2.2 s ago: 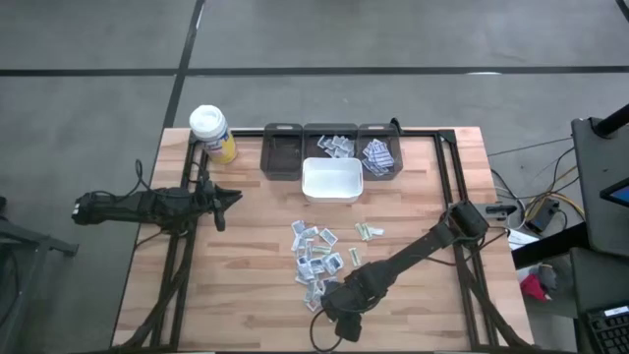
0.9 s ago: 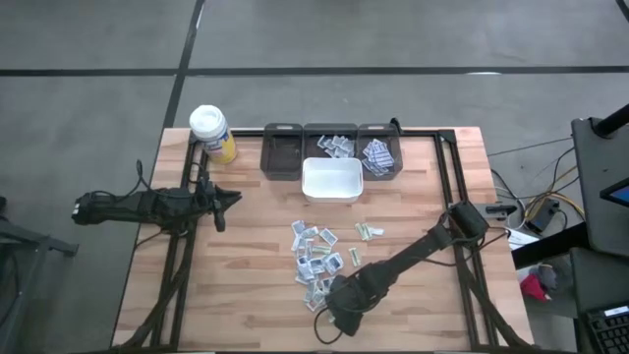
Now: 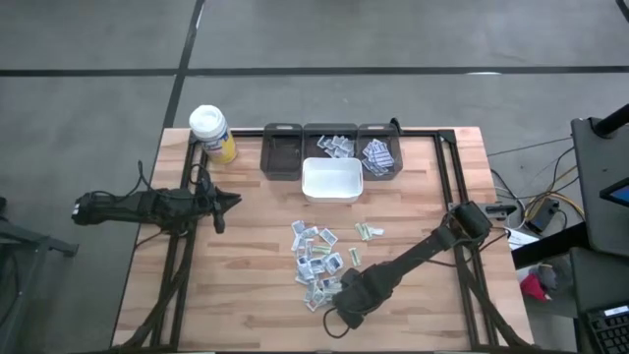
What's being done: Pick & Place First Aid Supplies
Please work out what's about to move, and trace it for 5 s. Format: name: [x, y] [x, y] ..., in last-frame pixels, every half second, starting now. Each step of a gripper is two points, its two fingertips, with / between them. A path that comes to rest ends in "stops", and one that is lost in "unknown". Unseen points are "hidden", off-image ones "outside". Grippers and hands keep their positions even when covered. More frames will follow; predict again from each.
white square packet: [336, 284] hidden hidden hidden [341, 155] [333, 148] [327, 142] [332, 144] [334, 144] hidden hidden
robot's right gripper: [366, 306]/[370, 301] [376, 301]/[379, 298] [381, 298]/[381, 298] [384, 267]/[384, 267] [353, 173]/[353, 173] [343, 130]/[343, 130] [336, 136]/[336, 136] [336, 141]/[336, 141] [336, 143]/[337, 142] [342, 148]/[343, 144] [330, 176]/[330, 176]

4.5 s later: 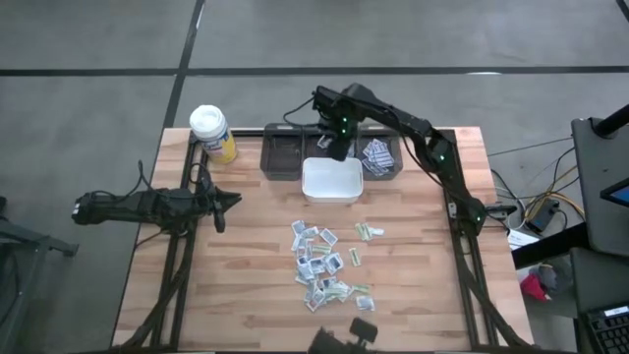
robot's right gripper: [342, 148]/[343, 144] [330, 176]/[330, 176] [332, 230]/[332, 230] [336, 268]/[336, 268] [341, 270]/[341, 270] [339, 270]/[338, 269] [339, 266]/[338, 260] [335, 260]/[334, 254] [336, 261]/[336, 255] [337, 256]/[337, 254] [344, 254]/[344, 254]

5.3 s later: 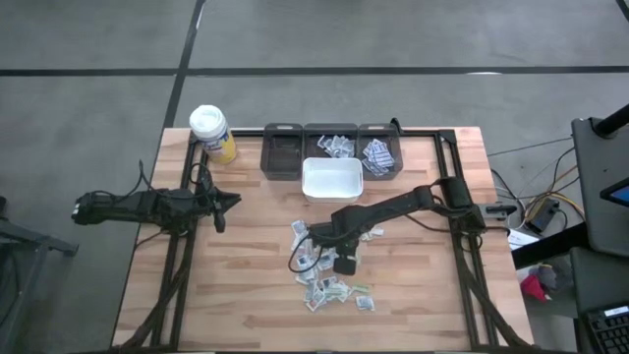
white square packet: [324, 262] [324, 262] [324, 262] hidden hidden hidden hidden hidden hidden [313, 254] [310, 205]
white square packet: [336, 260] hidden hidden hidden hidden hidden hidden hidden hidden hidden [347, 273]
robot's right gripper: [345, 251]/[345, 251] [343, 250]/[343, 250] [340, 258]/[340, 254] [342, 271]/[341, 262] [339, 269]/[338, 261] [344, 271]/[342, 262] [343, 266]/[343, 261] [343, 263]/[343, 263] [347, 278]/[347, 278] [341, 272]/[341, 272] [314, 213]/[314, 213]

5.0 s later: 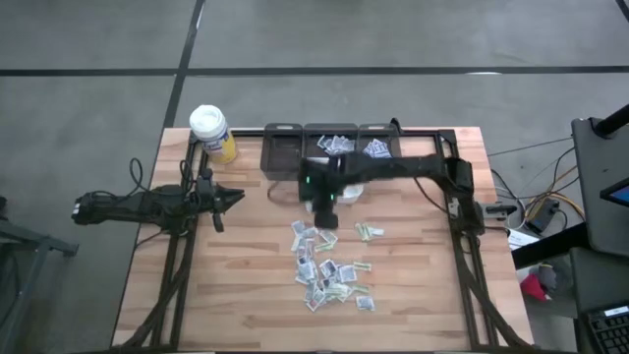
white square packet: [310, 205] [317, 144] [327, 142] [331, 145] stops
robot's right gripper: [314, 213]/[314, 213] [320, 147]/[320, 147] [331, 145]/[331, 144] [335, 147]/[335, 147] [336, 148]/[337, 144] [337, 164]/[338, 161] [343, 218]/[344, 214] [343, 264]/[343, 261] [352, 264]/[352, 262] [345, 268]/[345, 265] [345, 271]/[345, 264]

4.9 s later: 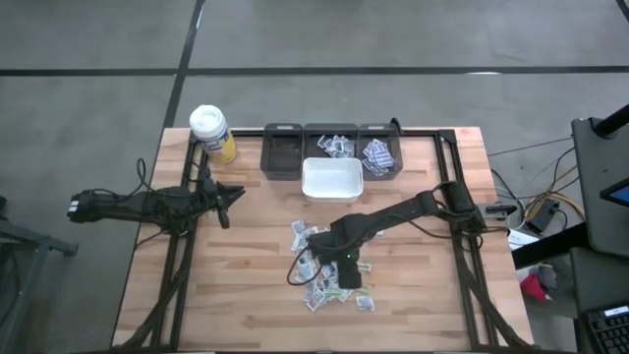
white square packet: hidden hidden [347, 273] [345, 273] [344, 273] [338, 270] [331, 268] [295, 210] [311, 145] [323, 137] [333, 145]
robot's right gripper: [346, 272]/[345, 266] [348, 274]/[347, 267] [351, 269]/[351, 262] [352, 260]/[352, 257] [353, 256]/[353, 256] [352, 253]/[352, 253] [342, 261]/[342, 261] [296, 216]/[296, 216] [316, 135]/[316, 135] [342, 127]/[342, 127] [342, 140]/[342, 140]

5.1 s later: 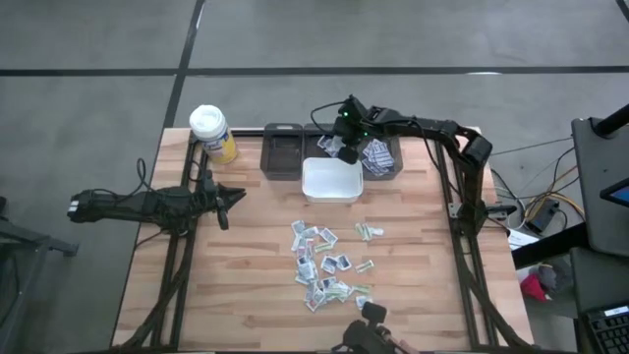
robot's right gripper: [342, 140]/[342, 140] [343, 139]/[343, 139] [346, 137]/[348, 131] [340, 165]/[341, 160] [347, 218]/[348, 214] [363, 251]/[366, 244] [348, 253]/[349, 244] [348, 255]/[345, 244] [351, 254]/[350, 243] [347, 263]/[347, 252] [340, 265]/[341, 255]

